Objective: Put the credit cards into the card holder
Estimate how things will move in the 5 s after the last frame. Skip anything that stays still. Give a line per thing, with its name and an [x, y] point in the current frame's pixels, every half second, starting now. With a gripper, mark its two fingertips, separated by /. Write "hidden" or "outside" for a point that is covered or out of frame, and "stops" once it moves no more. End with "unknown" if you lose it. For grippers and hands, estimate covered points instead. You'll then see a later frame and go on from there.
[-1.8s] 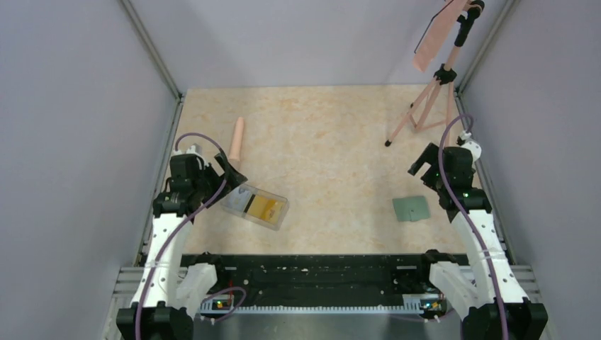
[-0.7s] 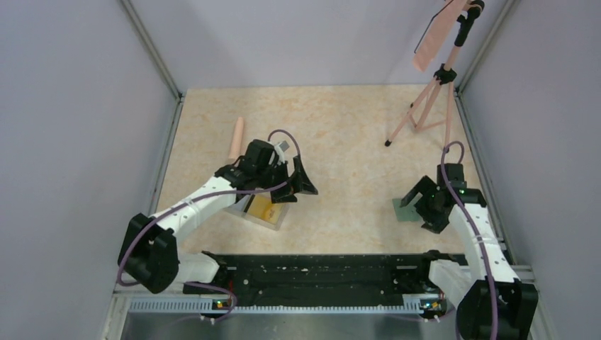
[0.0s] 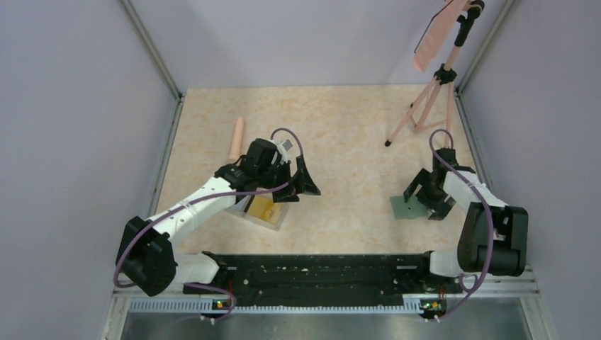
green card holder wallet: [408, 207] [386, 197] [385, 197] [375, 199] [364, 200] [359, 199] [357, 198] [357, 185] [352, 176] [347, 176] [347, 177]
robot's left gripper: [299, 199]/[319, 192] [301, 200]/[321, 192] [299, 208]/[319, 199] [298, 210]/[318, 201] [302, 216]/[319, 207] [332, 208]/[345, 201] [347, 206]/[352, 204] [334, 197]/[347, 194] [310, 192]/[330, 188] [323, 200]/[337, 194] [310, 193]/[324, 185]
robot's right gripper: [408, 202]/[430, 217] [372, 205]/[392, 217] [387, 184]/[414, 192] [373, 193]/[393, 198] [363, 206]/[376, 210] [366, 196]/[379, 201] [358, 198]/[362, 201] [361, 188]/[362, 189] [350, 181]/[351, 182] stops

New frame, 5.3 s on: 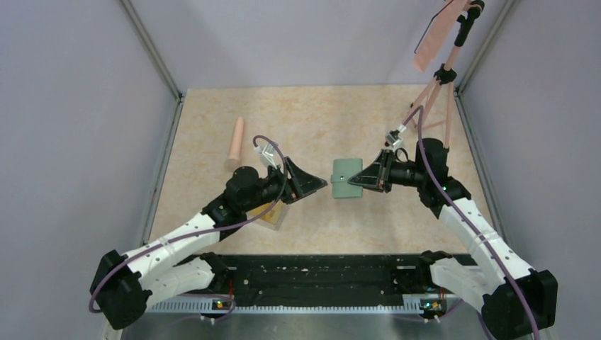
green card holder wallet: [347, 178] [346, 177] [344, 179] [343, 182] [343, 185] [345, 189] [347, 192] stops
robot's left gripper: [316, 189]/[326, 182] [342, 184]/[343, 183] [339, 185]/[339, 185] [340, 189]/[340, 189] [332, 196]/[346, 192] [331, 194]/[355, 196] [319, 192]/[345, 195] [324, 191]/[347, 194] [331, 191]/[341, 191] [301, 201]/[310, 201] [295, 199]/[317, 195]
robot's right gripper: [349, 181]/[349, 181] [347, 179]/[347, 179] [352, 166]/[356, 174] [350, 168]/[351, 171] [351, 171]/[351, 171] [352, 179]/[353, 179] [353, 181]/[353, 181] stops

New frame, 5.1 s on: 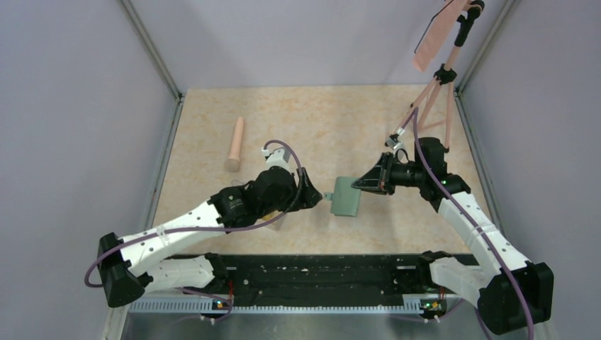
green card holder wallet: [346, 196] [333, 200] [320, 204] [315, 192] [328, 195] [338, 213] [332, 209] [339, 216] [333, 219] [326, 211] [331, 208]
robot's left gripper: [301, 199]/[321, 195] [322, 197]/[332, 196] [327, 195]/[327, 195] [307, 181]/[307, 181] [324, 186]/[324, 186] [334, 198]/[334, 198] [330, 195]/[330, 195] [334, 206]/[334, 206] [333, 200]/[333, 200] [325, 185]/[325, 185] [327, 179]/[327, 179]
robot's right gripper: [353, 185]/[353, 186] [353, 186]/[353, 186] [352, 186]/[353, 186] [352, 171]/[364, 175] [350, 173]/[361, 171] [345, 170]/[350, 165] [341, 185]/[342, 180] [342, 185]/[342, 179] [337, 197]/[337, 193] [337, 203]/[338, 198] [334, 204]/[339, 197]

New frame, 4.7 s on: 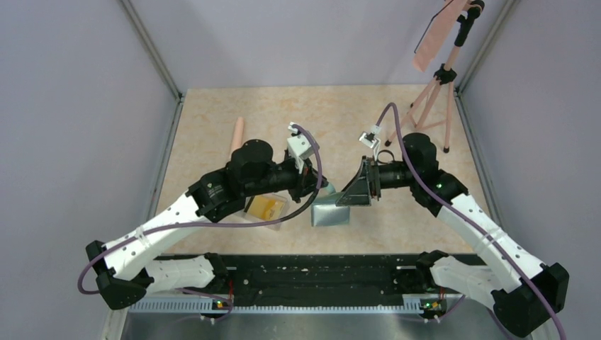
green card holder wallet: [330, 208] [332, 208] [333, 206] [338, 198] [341, 196] [342, 195] [341, 195] [339, 196] [335, 197] [332, 198] [330, 201]
robot's left gripper: [327, 180]/[327, 180] [328, 177]/[328, 177] [312, 166]/[329, 176] [291, 192]/[310, 194] [303, 213]/[319, 215] [307, 198]/[323, 200] [300, 205]/[316, 205] [312, 202]/[327, 202] [313, 195]/[326, 196] [324, 188]/[333, 192] [329, 189]/[329, 189]
robot's right gripper: [335, 202]/[338, 195] [334, 203]/[339, 197] [338, 192]/[339, 192] [347, 184]/[348, 184] [348, 184]/[348, 184] [348, 184]/[348, 184] [347, 185]/[347, 185] [347, 185]/[347, 185] [343, 186]/[344, 186] [340, 187]/[340, 187] [338, 187]/[339, 187]

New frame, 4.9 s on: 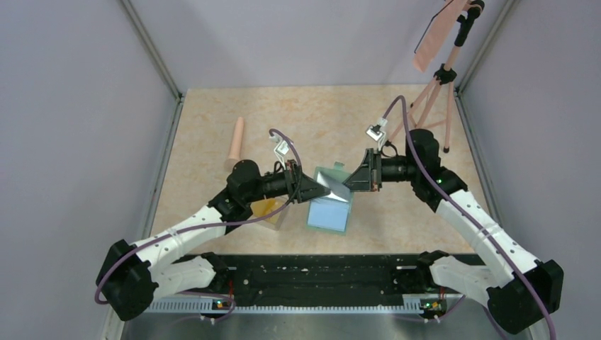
green card holder wallet: [331, 200] [324, 206] [324, 215] [326, 219] [328, 211] [338, 195] [348, 189] [353, 191] stops
robot's left gripper: [329, 189]/[330, 189] [323, 196]/[323, 196] [327, 208]/[327, 208] [330, 210]/[330, 210] [306, 191]/[317, 194] [283, 183]/[299, 184] [287, 195]/[302, 194] [282, 198]/[299, 196] [276, 197]/[294, 193] [261, 196]/[277, 190] [253, 207]/[267, 201]
robot's right gripper: [339, 187]/[339, 187] [339, 188]/[349, 188] [338, 200]/[350, 195] [336, 204]/[336, 203] [334, 200]/[335, 200] [349, 189]/[349, 190] [360, 178]/[360, 178] [366, 179]/[385, 185] [366, 177]/[384, 178] [328, 181]/[344, 181] [289, 207]/[305, 208]

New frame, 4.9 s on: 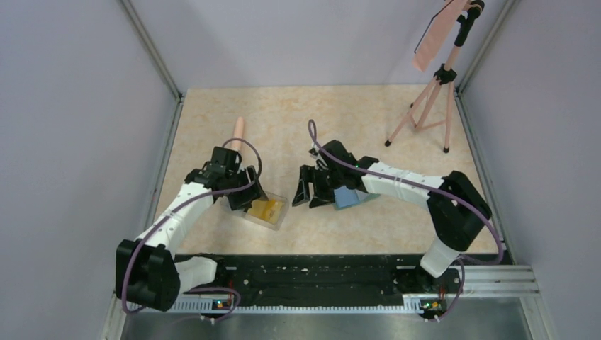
clear plastic tray with cards: [255, 206] [255, 206] [262, 208] [263, 209] [263, 209] stops
robot's left gripper: [252, 206]/[267, 199] [256, 210]/[268, 205] [260, 216]/[271, 210] [267, 213]/[274, 209] [277, 212]/[277, 212] [277, 213]/[282, 212] [279, 213]/[281, 212] [281, 213]/[286, 213] [276, 214]/[283, 213] [280, 214]/[283, 214] [281, 214]/[281, 214]
robot's right gripper: [293, 204]/[308, 206] [281, 210]/[290, 209] [290, 200]/[294, 199] [296, 203]/[306, 201] [298, 207]/[299, 207] stops

